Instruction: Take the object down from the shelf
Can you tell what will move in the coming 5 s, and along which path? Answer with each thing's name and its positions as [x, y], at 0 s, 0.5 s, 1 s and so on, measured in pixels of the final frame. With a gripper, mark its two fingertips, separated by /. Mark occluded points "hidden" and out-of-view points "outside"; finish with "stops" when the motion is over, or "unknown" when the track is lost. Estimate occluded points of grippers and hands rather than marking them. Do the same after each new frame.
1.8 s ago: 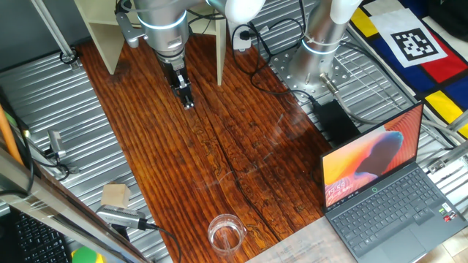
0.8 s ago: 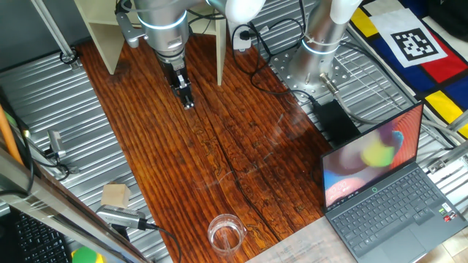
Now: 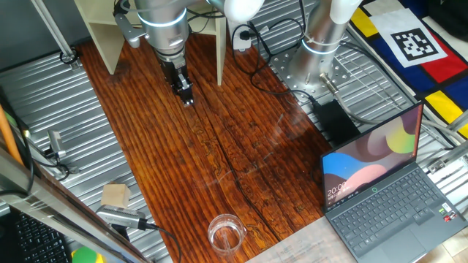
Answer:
gripper: [186, 102]/[175, 87] [182, 98]/[178, 93] [180, 96]/[180, 96] [180, 96]/[180, 96] [181, 96]/[181, 96] [180, 96]/[180, 96] [180, 96]/[180, 96] [176, 87]/[176, 87] [166, 54]/[166, 54] [167, 18]/[160, 16] [165, 11]/[159, 9]

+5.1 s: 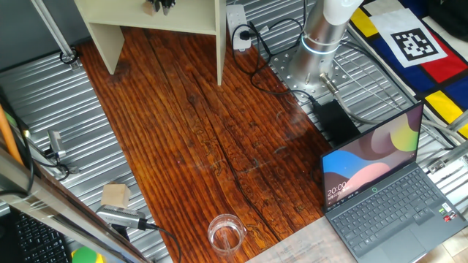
small wooden block: [151, 7] [151, 7] [151, 7] [151, 7] [151, 7] [151, 7] [151, 7] [151, 7] [151, 8] [153, 11] [158, 17]
gripper: [165, 11]/[159, 8] [165, 11]/[159, 8] [165, 11]/[159, 8] [161, 4]/[155, 1] outside outside [158, 0]/outside [159, 3]/outside [159, 5]/[147, 2] [157, 7]/[149, 4] [165, 15]/[157, 12]

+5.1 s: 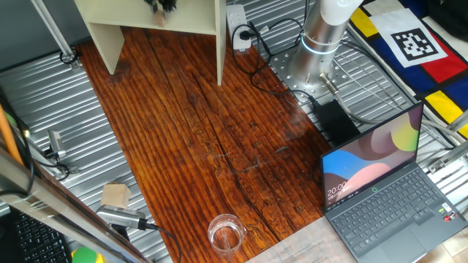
small wooden block: [159, 18] [169, 28] [167, 29] [170, 33] [173, 41] [184, 68] [192, 90] [193, 90] [194, 90] [195, 90] [197, 95]
gripper: [169, 22]/[161, 19] [173, 26]/[165, 23] [172, 26]/[164, 24] [172, 26]/[164, 23] [178, 43]/[170, 40] [190, 75]/[182, 72] [196, 88]/[189, 85] [197, 88]/[190, 85] [197, 87]/[190, 85] [198, 86]/[190, 85] [202, 94]/[195, 92]

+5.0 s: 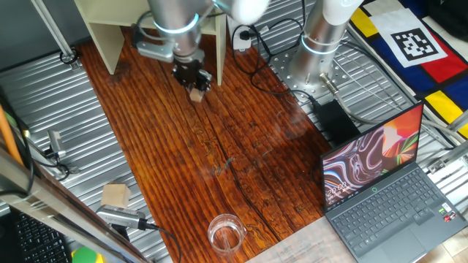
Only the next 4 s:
small wooden block: [197, 95] [204, 104] [201, 111] [200, 117] stops
gripper: [201, 92]/[193, 90] [208, 103]/[200, 100] [203, 110]/[196, 107] [205, 116]/[197, 113] [204, 118]/[197, 116] [205, 117]/[196, 114] [203, 105]/[197, 102] [200, 97]/[200, 97] [202, 91]/[202, 91]

